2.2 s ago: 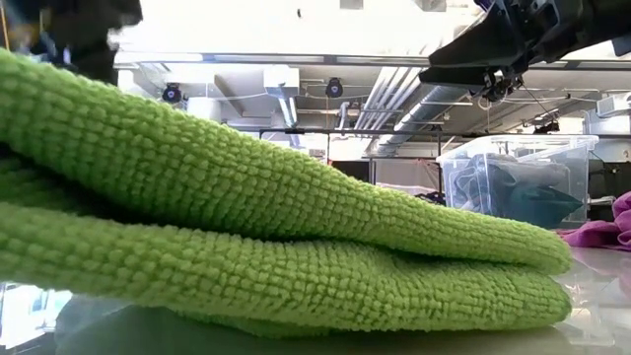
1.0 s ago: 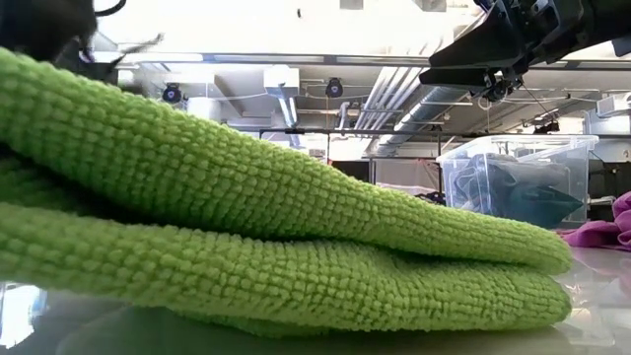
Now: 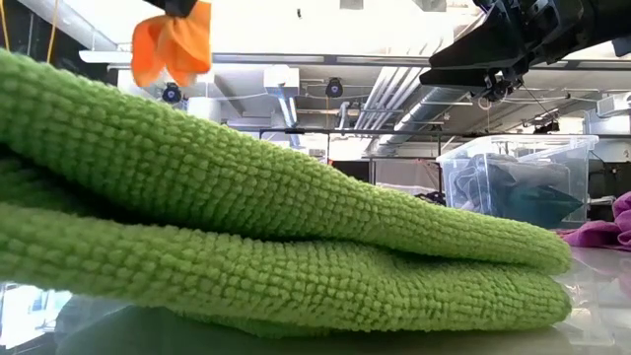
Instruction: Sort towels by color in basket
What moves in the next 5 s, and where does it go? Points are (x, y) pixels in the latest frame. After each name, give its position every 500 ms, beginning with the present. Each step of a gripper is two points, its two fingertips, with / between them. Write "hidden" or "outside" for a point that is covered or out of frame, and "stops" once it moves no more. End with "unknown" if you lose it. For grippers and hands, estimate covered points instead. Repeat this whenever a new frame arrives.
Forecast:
orange towel: (173, 42) (158, 111) hidden hidden hidden hidden hidden hidden (147, 158) stops
green towel: (246, 217) (246, 217) (246, 217) (246, 217) (246, 217) (246, 217) (246, 217) (239, 216) (213, 212) (223, 211) (202, 195)
robot's left gripper: (183, 14)/(184, 14) (157, 102)/(157, 102) (156, 132)/(164, 134) (145, 139)/(152, 140) (151, 161)/(153, 161) (183, 86)/(185, 86) (256, 59)/(256, 58) (304, 112)/(304, 112) (269, 77)/(269, 77) (247, 157)/(243, 158) (219, 255)/(213, 270)
robot's right gripper: (430, 64)/(421, 79) (427, 66)/(420, 80) (427, 66)/(420, 81) (427, 67)/(421, 81) (427, 67)/(421, 81) (427, 73)/(421, 84) (451, 153)/(421, 163) (364, 212)/(327, 220) (317, 244)/(317, 244) (313, 233)/(314, 234) (312, 231)/(314, 232)

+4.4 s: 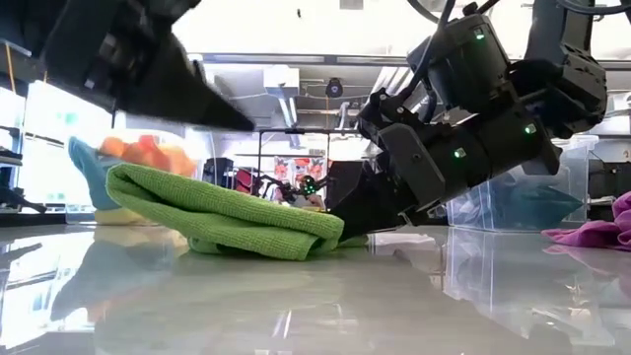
green towel: (227, 214) (206, 198) (186, 182) (184, 53) (127, 87) (122, 130) stops
robot's left gripper: (254, 126)/(253, 125) (220, 249)/(212, 266) (187, 242)/(186, 243) (180, 40)/(180, 41) (125, 77)/(126, 77) (133, 129)/(140, 132) (145, 122)/(158, 123) (256, 36)/(260, 25) (290, 6)/outside (340, 62)/(346, 57) (397, 63)/(406, 54)
robot's right gripper: (313, 233)/(314, 234) (313, 233)/(314, 234) (291, 132)/(291, 146) (326, 144)/(331, 149) (328, 148)/(332, 153) (329, 151)/(333, 156) (334, 158)/(338, 163) (596, 106)/(577, 126) outside (605, 114)/(591, 129) (619, 108)/(600, 124)

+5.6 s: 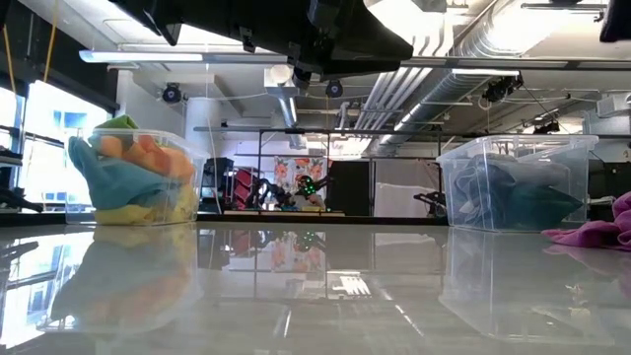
magenta cloth with label: (611, 227) (609, 228) (606, 219) (552, 185) (509, 158) (537, 192) (540, 215) (550, 224) (548, 228) (504, 206) (453, 174)
robot's left gripper: (398, 63)/(408, 54) (398, 64)/(408, 54) (401, 59)/(411, 49) (406, 38)/(416, 25) (407, 30)/(416, 17) (406, 30)/(416, 17) (407, 28)/(417, 14) (407, 28)/(417, 13) (402, 40)/(412, 27) (324, 71)/(333, 69) (286, 145)/(291, 145)
robot's right gripper: outside outside outside (510, 130)/(510, 130) (506, 48)/(506, 48) (541, 127)/(539, 129) (554, 145)/(542, 151) (527, 209)/(500, 196) (531, 254)/(525, 253) (517, 246)/(517, 246) (422, 132)/(423, 133)

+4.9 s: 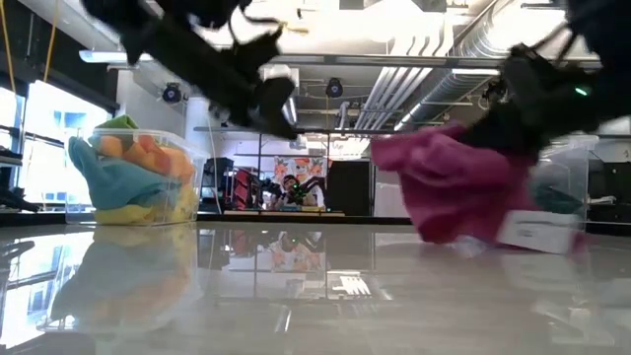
magenta cloth with label: (468, 189) (392, 110) (442, 130) (493, 149) (523, 163) stops
robot's left gripper: (289, 134)/(294, 135) (297, 117)/(300, 116) (300, 130)/(302, 129) (303, 120)/(304, 117) (303, 99)/(303, 96) (303, 100)/(303, 97) (303, 101)/(303, 98) (303, 101)/(303, 98) (301, 96)/(301, 93) (301, 91)/(300, 87) (325, 64)/(324, 60)
robot's right gripper: (442, 150)/(443, 152) (382, 75)/(384, 75) (445, 71)/(447, 70) (489, 130)/(491, 128) (489, 174)/(491, 173) (494, 181)/(501, 178) (481, 161)/(495, 157) (462, 109)/(477, 110) (415, 55)/(424, 59) (434, 42)/(426, 61) outside/(483, 5)

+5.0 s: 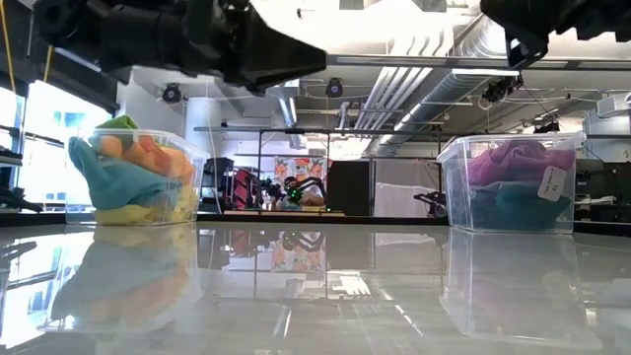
dark purple towel: hidden hidden hidden hidden hidden hidden hidden hidden hidden (431, 55) (449, 35)
robot's left gripper: (325, 64)/(324, 60) (353, 81)/(354, 78) (350, 87)/(350, 84) stops
robot's right gripper: outside/(483, 5) (498, 29)/(485, 57) outside outside outside outside outside outside (515, 90)/(516, 96) (444, 75)/(449, 77) (449, 23)/(453, 25)

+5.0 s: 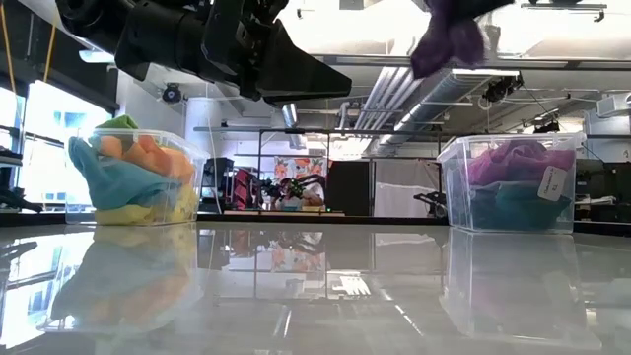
magenta cloth with label: (522, 166) (522, 166) (522, 169) (521, 179) (518, 192) stops
dark purple towel: (449, 35) (495, 87) (496, 127) (507, 161) (506, 176) (506, 177) (510, 174) (513, 171) (517, 171) stops
robot's left gripper: (349, 90)/(349, 87) (349, 89)/(349, 86) (347, 94)/(347, 91) (344, 96)/(344, 93) (344, 96)/(344, 93) (344, 96)/(344, 93) (344, 96)/(344, 93) (349, 84)/(348, 81) (349, 83)/(349, 80) (350, 80)/(350, 76) (273, 73)/(272, 69)
robot's right gripper: (449, 23)/(453, 25) (491, 78)/(495, 77) (487, 118)/(491, 117) (505, 163)/(507, 161) (504, 198)/(507, 196) (505, 204)/(513, 199) (501, 169)/(511, 164) (463, 111)/(478, 113) (436, 146)/(446, 144) (446, 123)/(455, 119) (367, 50)/(368, 67)

